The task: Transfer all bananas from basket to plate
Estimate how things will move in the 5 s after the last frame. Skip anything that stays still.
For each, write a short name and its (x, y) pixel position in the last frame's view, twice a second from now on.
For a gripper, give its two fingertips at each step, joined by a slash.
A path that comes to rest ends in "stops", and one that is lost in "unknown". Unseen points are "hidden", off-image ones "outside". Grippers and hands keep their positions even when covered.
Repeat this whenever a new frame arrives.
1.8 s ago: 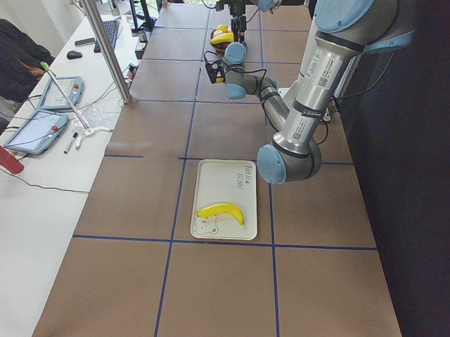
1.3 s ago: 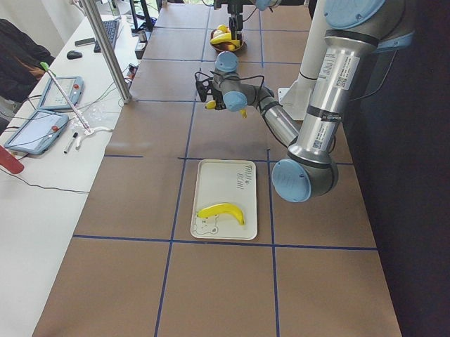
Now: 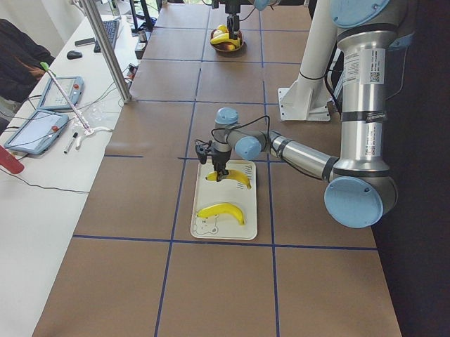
yellow banana with brown marks: (230, 177) (227, 184) (225, 191) (222, 197) stops
robot's left gripper: (219, 180)/(217, 175) (215, 191)/(213, 186) (214, 197)/(211, 191) (214, 200)/(209, 191) (215, 196)/(208, 182) (216, 172)/(209, 158) (217, 158)/(211, 143) (217, 155)/(210, 140) stops
robot's right gripper: (236, 40)/(232, 39) (236, 40)/(232, 39) (236, 40)/(232, 39) (236, 40)/(232, 39) (234, 38)/(231, 37) (229, 31)/(228, 29) (230, 31)/(231, 27) (231, 40)/(233, 32) (232, 44)/(234, 33) stops

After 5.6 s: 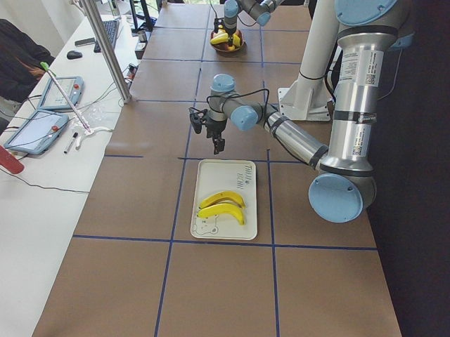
yellow banana: (225, 39) (225, 39) (225, 39) (224, 36) (223, 33) (222, 32) (222, 38) (224, 45) (228, 51) (232, 57) (235, 60)
robot's left gripper: (216, 153)/(209, 139) (216, 154)/(209, 139) (216, 154)/(209, 139) (216, 154)/(209, 139) (216, 154)/(209, 139) (216, 153)/(209, 138) (215, 148)/(209, 133) (215, 123)/(210, 107) (221, 93)/(214, 75) (227, 76)/(219, 59) (232, 70)/(224, 54)
robot's right gripper: (232, 46)/(232, 34) (231, 45)/(231, 33) (231, 44)/(231, 34) (230, 42)/(231, 36) (229, 40)/(230, 35) (226, 33)/(226, 28) (224, 36)/(225, 32) (232, 51)/(232, 49) (238, 58)/(237, 57) stops

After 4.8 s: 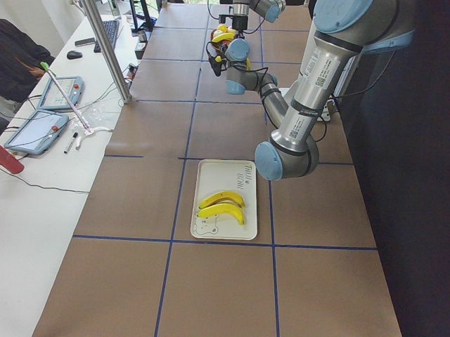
yellow banana: (234, 60) (236, 60) (237, 60) (237, 60) (237, 60) (232, 85) (226, 119) (222, 144) (222, 162) (221, 181) (220, 184)
robot's left gripper: (231, 72)/(223, 55) (232, 69)/(224, 52) (228, 68)/(221, 52) (226, 65)/(222, 58) (225, 65)/(223, 59) (224, 75)/(221, 69) (216, 115)/(214, 109) (218, 157)/(215, 151) (217, 177)/(214, 171) (214, 186)/(211, 180) (214, 189)/(207, 174)
robot's right gripper: (239, 59)/(237, 58) (240, 59)/(239, 59) (242, 60)/(240, 59) (242, 60)/(240, 59) (243, 58)/(240, 57) (243, 53)/(240, 52) (241, 51)/(238, 50) (239, 51)/(236, 50) (239, 52)/(236, 50) (239, 50)/(237, 49) (239, 46)/(237, 44)

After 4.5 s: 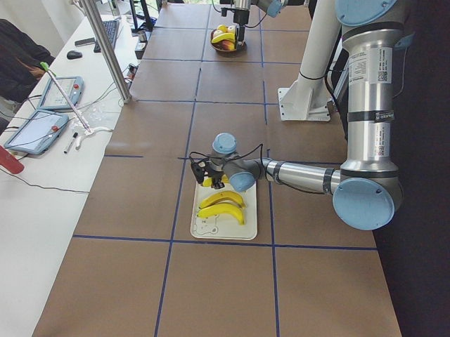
robot's left gripper: (213, 186)/(211, 180) (214, 189)/(207, 174) (215, 178)/(207, 162) (215, 157)/(207, 141) (216, 150)/(207, 134) (216, 149)/(207, 133) (216, 149)/(208, 132) (216, 148)/(208, 132) (216, 147)/(208, 131) (215, 137)/(208, 120) (220, 105)/(213, 88)
robot's right gripper: (239, 50)/(237, 49) (239, 46)/(237, 44) (233, 41)/(234, 37) (227, 39)/(230, 32) (227, 38)/(232, 31) (228, 41)/(233, 32) (229, 41)/(233, 33) (230, 40)/(233, 35) (229, 34)/(231, 30) (226, 32)/(226, 29) (231, 42)/(230, 40)

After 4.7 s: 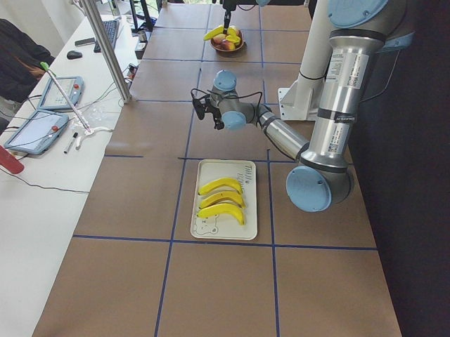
yellow banana: (221, 32) hidden hidden hidden hidden (230, 59) (230, 60) (230, 60) (231, 62) (231, 69) (229, 92)
robot's left gripper: (216, 128)/(209, 112) (222, 95)/(215, 79) (229, 79)/(220, 63) (233, 70)/(222, 55) (233, 64)/(223, 50) (230, 63)/(219, 48) (230, 65)/(220, 52) (227, 62)/(223, 57) (228, 62)/(224, 56) (227, 68)/(223, 62) (221, 88)/(216, 82)
robot's right gripper: (226, 34)/(226, 31) (234, 46)/(232, 44) (237, 56)/(235, 54) (237, 58)/(234, 56) (237, 58)/(234, 56) (237, 58)/(234, 56) (237, 57)/(234, 55) (237, 57)/(235, 56) (239, 55)/(234, 51) (242, 48)/(237, 45) (237, 40)/(234, 37)

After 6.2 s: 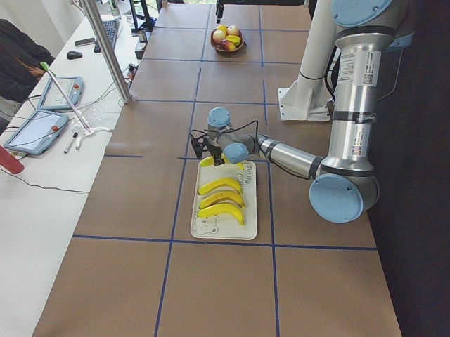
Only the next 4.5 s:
yellow banana: (221, 161) (221, 166) (221, 170) (221, 172) hidden hidden (221, 172) stops
robot's left gripper: (217, 165)/(214, 158) (215, 174)/(212, 166) (215, 174)/(208, 158) (204, 186)/(201, 168) (196, 215)/(196, 193) (204, 249)/(206, 224) (205, 260)/(208, 234) (202, 251)/(204, 225) (203, 247)/(206, 222) (204, 248)/(207, 223)
robot's right gripper: (219, 24)/(218, 16) (219, 23)/(218, 15) (216, 18)/(215, 10) (216, 4)/outside outside (226, 0)/outside (227, 1)/outside stops

